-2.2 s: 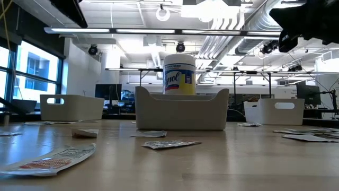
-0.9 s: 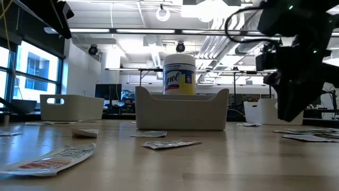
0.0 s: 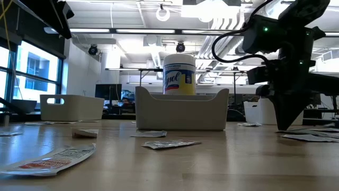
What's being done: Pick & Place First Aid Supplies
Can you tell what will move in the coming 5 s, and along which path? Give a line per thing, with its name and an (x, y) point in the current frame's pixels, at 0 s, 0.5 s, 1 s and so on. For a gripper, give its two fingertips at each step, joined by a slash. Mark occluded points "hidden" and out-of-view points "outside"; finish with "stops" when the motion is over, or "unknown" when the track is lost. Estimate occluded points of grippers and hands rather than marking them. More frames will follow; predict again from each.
white bandage packet: (304, 131) (280, 105) (221, 74) (197, 81) hidden hidden hidden hidden hidden hidden hidden
white bandage packet: (249, 124) (249, 124) (249, 124) (249, 124) (249, 124) (249, 124) (249, 124) (249, 124) (249, 124) (242, 119) (215, 75)
robot's right gripper: (286, 134)/(286, 134) (268, 100)/(268, 100) (212, 45)/(212, 45) (198, 97)/(198, 97) (204, 89)/(204, 88) (253, 73)/(252, 73) (247, 114)/(247, 112) (247, 123)/(247, 122) (251, 128)/(250, 126) (250, 124)/(250, 124) (212, 57)/(212, 57)

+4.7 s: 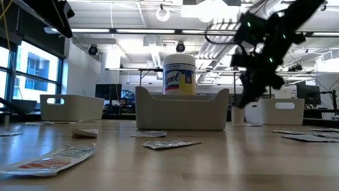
white bandage packet: (238, 115) (199, 48) hidden hidden hidden hidden hidden hidden hidden hidden hidden
white bandage packet: hidden hidden hidden hidden hidden hidden hidden hidden (311, 109) (212, 91) hidden
robot's right gripper: (239, 106)/(239, 106) (207, 35)/(207, 35) (200, 93)/(200, 93) (202, 83)/(200, 81) (320, 42)/(307, 48) outside outside outside (315, 84)/(315, 84) (197, 67)/(197, 67) (208, 98)/(207, 98)

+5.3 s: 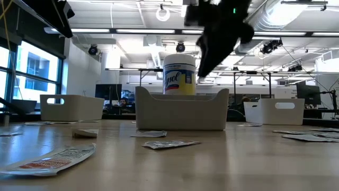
white bandage packet: hidden hidden hidden hidden hidden hidden (208, 65) (190, 103) hidden hidden hidden
robot's right gripper: (204, 75)/(202, 75) (334, 21)/(318, 29) outside outside outside (317, 76)/(316, 76) (191, 51)/(191, 51) (189, 92)/(189, 92) (181, 85)/(180, 84) (252, 45)/(251, 46) (320, 99)/(313, 97)

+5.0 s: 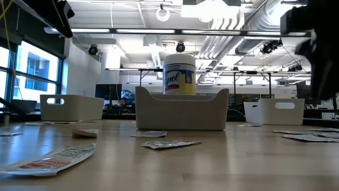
flat printed packet: (291, 133) (299, 132) (308, 131) (310, 131) (304, 134) stops
robot's right gripper: (320, 99)/(313, 97) (311, 134)/(306, 131) (308, 135)/(307, 135) (276, 97)/(276, 97) (298, 75)/(298, 75) (267, 74)/(267, 74) (265, 100)/(265, 100) (262, 100)/(267, 99) (237, 83)/(242, 83) (232, 99)/(237, 99) (249, 110)/(253, 109)

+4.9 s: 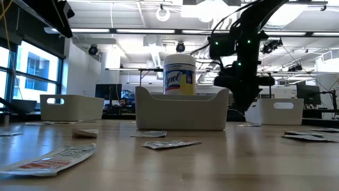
small white sachet: (249, 125) (249, 125) (249, 125) (249, 125) (249, 125) (250, 125) (262, 127) (284, 129) (298, 130) (294, 130) (292, 130)
robot's right gripper: (242, 111)/(247, 110) (254, 103)/(258, 102) (240, 94)/(240, 94) (237, 97)/(237, 97) (242, 113)/(242, 113) (246, 123)/(246, 123) (259, 127)/(259, 127) (292, 126)/(292, 126) (297, 125)/(299, 123) (294, 131)/(296, 129) (289, 126)/(292, 125)

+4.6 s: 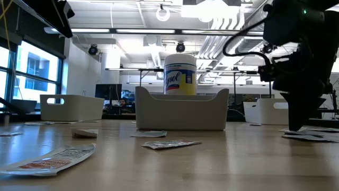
small white sachet: (293, 130) (292, 131) (291, 131) (295, 131) (295, 131) (290, 116) (276, 100) (266, 97) hidden hidden hidden
robot's right gripper: (293, 129)/(295, 128) (297, 125)/(301, 124) (298, 125)/(303, 124) (302, 133)/(308, 132) (304, 136)/(308, 136) (298, 113)/(298, 113) (273, 80)/(273, 80) (274, 94)/(275, 94) (264, 84)/(271, 83) (249, 90)/(249, 88) (249, 112)/(249, 112)

